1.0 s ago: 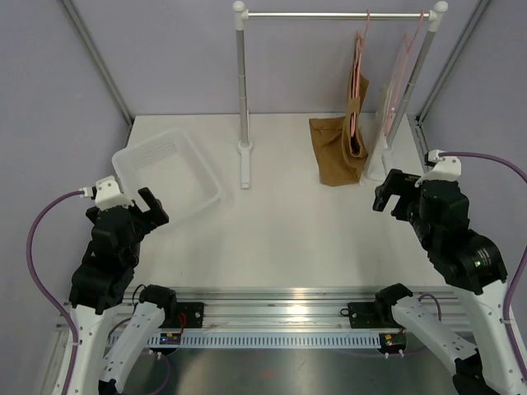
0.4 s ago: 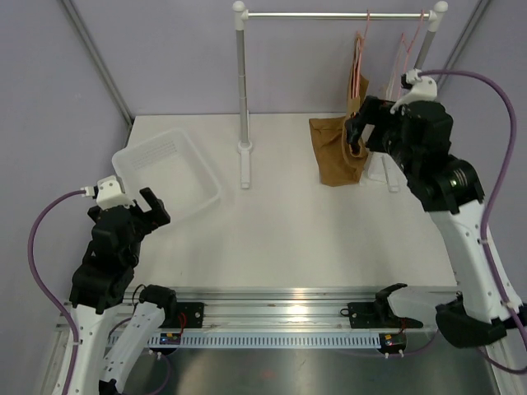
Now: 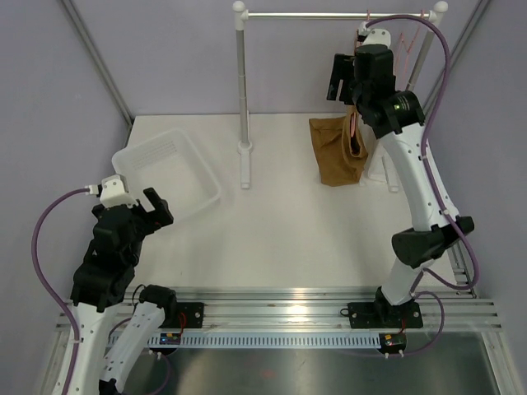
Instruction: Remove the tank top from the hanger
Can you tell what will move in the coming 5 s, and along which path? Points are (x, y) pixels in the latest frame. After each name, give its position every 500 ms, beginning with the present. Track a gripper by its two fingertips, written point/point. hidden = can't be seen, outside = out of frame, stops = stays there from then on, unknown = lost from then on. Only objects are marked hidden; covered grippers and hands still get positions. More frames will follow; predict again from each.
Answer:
brown tank top: (342, 136) (342, 134) (342, 129) (341, 127) (334, 175) (328, 208) (322, 217) (306, 221) (300, 242) (290, 248) (289, 249)
pink wire hanger: (357, 77) (360, 77) (363, 75) (364, 83) (343, 156) (339, 190) (337, 199) (326, 204) (330, 151) (351, 123) (351, 79)
robot's left gripper: (132, 212)/(165, 201) (136, 211)/(169, 201) (137, 211)/(169, 201) (144, 205)/(176, 197) (226, 171)/(257, 174) (277, 162)/(305, 172) (288, 159)/(289, 159) (232, 155)/(232, 155) (272, 210)/(272, 210) (242, 215)/(266, 224) (211, 211)/(241, 221)
robot's right gripper: (336, 86)/(366, 88) (360, 79)/(368, 80) (362, 78)/(362, 78) (366, 85)/(366, 85) (346, 165)/(347, 165) (342, 200)/(342, 200) (341, 210)/(341, 210) (339, 224)/(339, 224) (334, 176)/(334, 176) (355, 138)/(355, 138) (349, 88)/(349, 88)

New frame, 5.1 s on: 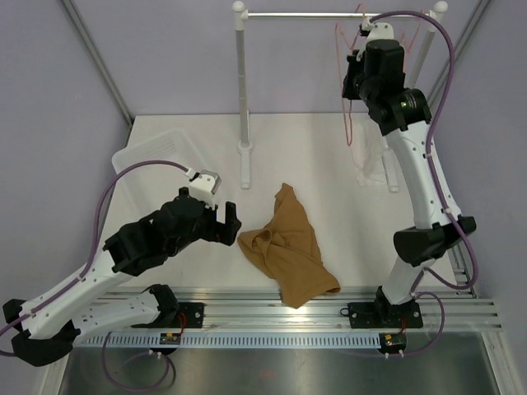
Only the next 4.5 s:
brown tank top: (289, 249) (289, 249) (289, 249) (293, 251) (266, 226) (194, 163) (174, 190) stops
robot's left gripper: (210, 212)/(240, 223) (210, 218)/(240, 229) (260, 225)/(286, 239) (287, 249)/(298, 256) (272, 210)/(272, 210) (179, 141)/(182, 141) (149, 154)/(182, 145) (118, 207)/(155, 197) (104, 236)/(141, 226) (104, 235)/(141, 225)
robot's right gripper: (349, 81)/(349, 81) (345, 80)/(347, 80) (350, 94)/(385, 94) (338, 186)/(362, 173) (344, 195)/(368, 179) (345, 188)/(370, 175) (356, 179)/(386, 176) (385, 187)/(422, 189) (389, 206)/(426, 209) (386, 208)/(422, 213)

